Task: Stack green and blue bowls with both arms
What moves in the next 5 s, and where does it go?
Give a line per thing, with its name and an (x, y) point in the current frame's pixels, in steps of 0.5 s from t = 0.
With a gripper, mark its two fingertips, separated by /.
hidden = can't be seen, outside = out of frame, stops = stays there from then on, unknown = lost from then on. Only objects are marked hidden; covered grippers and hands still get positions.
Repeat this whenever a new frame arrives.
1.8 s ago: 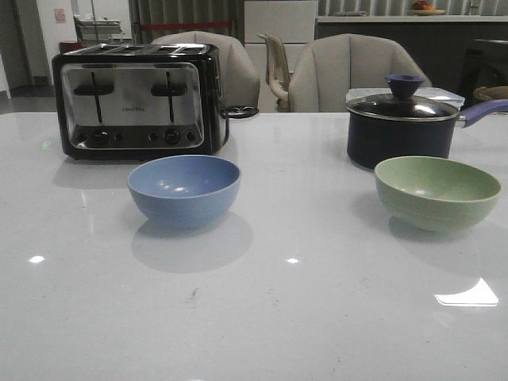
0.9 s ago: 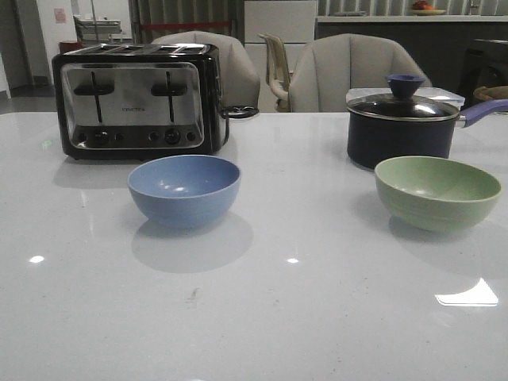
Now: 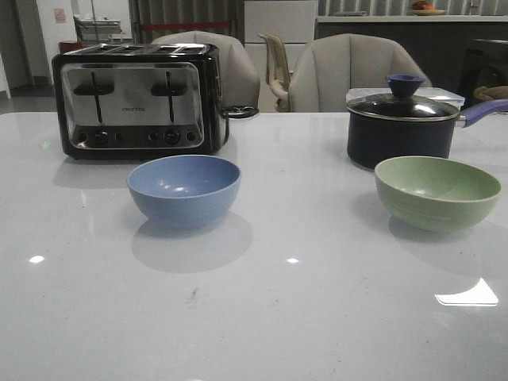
green bowl: (437, 194) (437, 194) (438, 194) (439, 194) (435, 193) (402, 156) (295, 205) (258, 235) (252, 248) stops
robot's right gripper: outside outside outside (463, 185)/outside (467, 197)/(484, 197) (454, 147)/(471, 147) (325, 198)/(341, 198) (297, 242)/(316, 240) (300, 138)/(340, 136) (407, 99)/(453, 91) (431, 102)/(478, 94)

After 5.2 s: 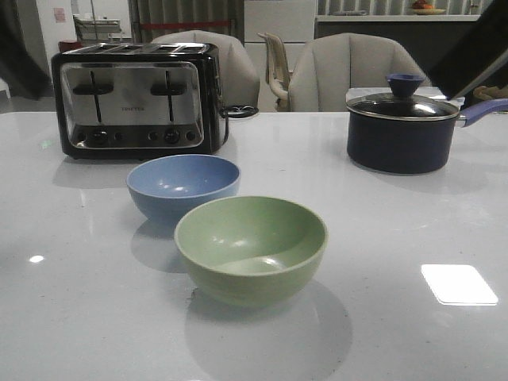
blue bowl: (184, 191) (185, 191) (186, 191) (167, 142) (155, 63) (225, 139) (248, 208) (249, 222) stops
robot's left gripper: outside/(31, 109) (111, 176)/(153, 185) (141, 185)/(165, 190) (137, 153)/(146, 155) (91, 21)/(102, 23) (189, 126)/(199, 128) (209, 195)/(235, 202) (176, 67)/(219, 72) outside outside outside
robot's right gripper: (432, 103)/(479, 94) (432, 103)/(479, 94) (432, 103)/(479, 94) (432, 103)/(479, 94) (432, 103)/(479, 94) (432, 103)/(479, 94) (432, 103)/(479, 94) (432, 103)/(479, 94) (432, 103)/(479, 94) (443, 102)/(488, 94) (475, 101)/(492, 98)

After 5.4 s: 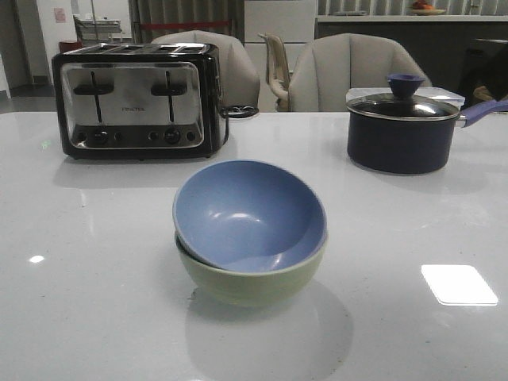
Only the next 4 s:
robot's right gripper: (476, 102)/(494, 99) (477, 103)/(494, 100) (477, 103)/(494, 100) (477, 104)/(495, 101) (477, 104)/(495, 101) outside outside outside outside

